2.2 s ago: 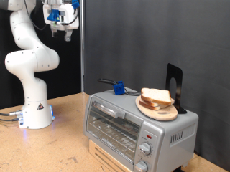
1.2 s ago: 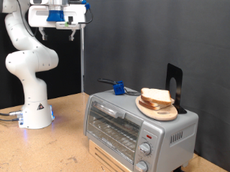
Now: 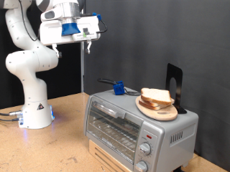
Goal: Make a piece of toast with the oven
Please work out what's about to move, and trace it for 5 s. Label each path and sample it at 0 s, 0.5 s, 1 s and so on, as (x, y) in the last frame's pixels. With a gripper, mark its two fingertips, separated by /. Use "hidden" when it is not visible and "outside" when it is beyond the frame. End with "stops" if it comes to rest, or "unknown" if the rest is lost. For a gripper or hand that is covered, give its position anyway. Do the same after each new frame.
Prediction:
glass toaster oven door: (112, 130) (112, 130) (112, 130) (112, 130) (112, 130) (112, 131) (112, 131) (109, 133) (103, 136) (98, 140) (96, 142)
gripper: (62, 57)/(85, 54) (79, 59)/(97, 50) (85, 64)/(102, 53) (83, 77)/(100, 66) (82, 91)/(100, 80) (82, 97)/(99, 86) (79, 111)/(98, 102) (68, 115)/(88, 107) (48, 130)/(71, 125) (46, 133)/(68, 127) (46, 134)/(68, 128)

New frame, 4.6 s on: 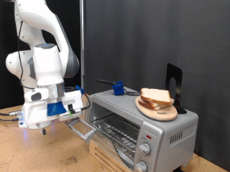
glass toaster oven door: (98, 140) (96, 143) (94, 147) (91, 154) (88, 161) stops
gripper: (46, 133)/(68, 128) (47, 135)/(69, 128) (45, 125)/(67, 115) (39, 117)/(62, 108) (44, 111)/(65, 100) (48, 90)/(64, 72) (55, 99)/(73, 82) (64, 107)/(84, 91) (93, 91)/(106, 76) (104, 79)/(110, 67) (116, 70)/(118, 59)

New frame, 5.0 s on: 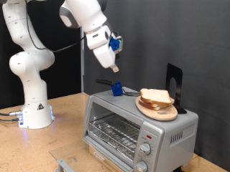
spatula with blue grip block: (120, 89) (120, 89) (120, 89) (120, 89) (120, 89) (120, 89) (120, 89) (121, 85) (122, 80) (122, 76) (117, 72)
gripper: (116, 70)/(118, 59) (119, 59)/(118, 51) (111, 60)/(113, 56) (111, 68)/(113, 64) (115, 83)/(117, 79) (117, 90)/(118, 86) (117, 93)/(118, 88) (117, 92)/(118, 89) (117, 92)/(118, 89) (119, 78)/(120, 75) (116, 75)/(118, 71)

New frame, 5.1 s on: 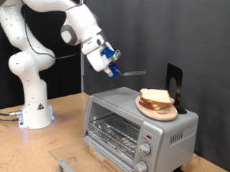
spatula with blue grip block: (116, 71) (103, 74) (92, 78) (87, 79) (87, 77) (92, 80) (98, 86) (104, 90) (111, 93) (113, 91) (115, 89)
gripper: (113, 75)/(115, 72) (91, 80)/(97, 75) (86, 83)/(92, 78) (79, 85)/(86, 79) (78, 83)/(85, 77) (84, 82)/(90, 77) (90, 90)/(97, 85) (96, 95)/(102, 89) (102, 98)/(109, 92) (107, 96)/(113, 91) (107, 94)/(113, 88)

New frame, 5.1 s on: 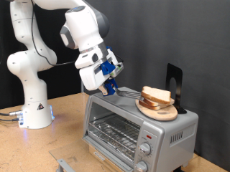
spatula with blue grip block: (115, 88) (115, 88) (115, 87) (118, 87) (121, 86) (125, 89) (131, 91) (133, 90) (132, 86) (124, 81) (116, 76)
slice of white bread: (156, 95) (156, 95) (157, 95) (158, 94) (159, 94) (160, 95) (160, 95) (160, 95) (160, 93) (153, 87) (143, 81)
gripper: (107, 93)/(113, 87) (106, 93)/(112, 87) (108, 92)/(113, 86) (111, 92)/(116, 86) (115, 91)/(120, 85) (119, 93)/(124, 87) (125, 95)/(130, 89) (129, 93)/(132, 87) (128, 89)/(131, 84) (120, 85)/(124, 79) (112, 80)/(115, 74)

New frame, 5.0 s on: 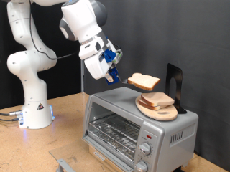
spatula with blue grip block: (116, 76) (97, 80) (77, 80) (64, 78) (50, 92) (41, 110) (37, 121) (45, 129) (57, 128) (64, 129) (73, 127)
slice of white bread: (143, 81) (125, 84) (106, 81) (93, 80) (79, 96) (70, 116) (66, 129) (74, 138) (87, 136) (93, 137) (101, 135)
gripper: (112, 80)/(115, 74) (94, 84)/(97, 78) (73, 84)/(77, 78) (57, 82)/(62, 75) (46, 96)/(52, 90) (30, 117)/(38, 110) (30, 125)/(38, 118) (37, 133)/(45, 125) (51, 133)/(58, 125) (57, 133)/(63, 126) (67, 132)/(72, 125)

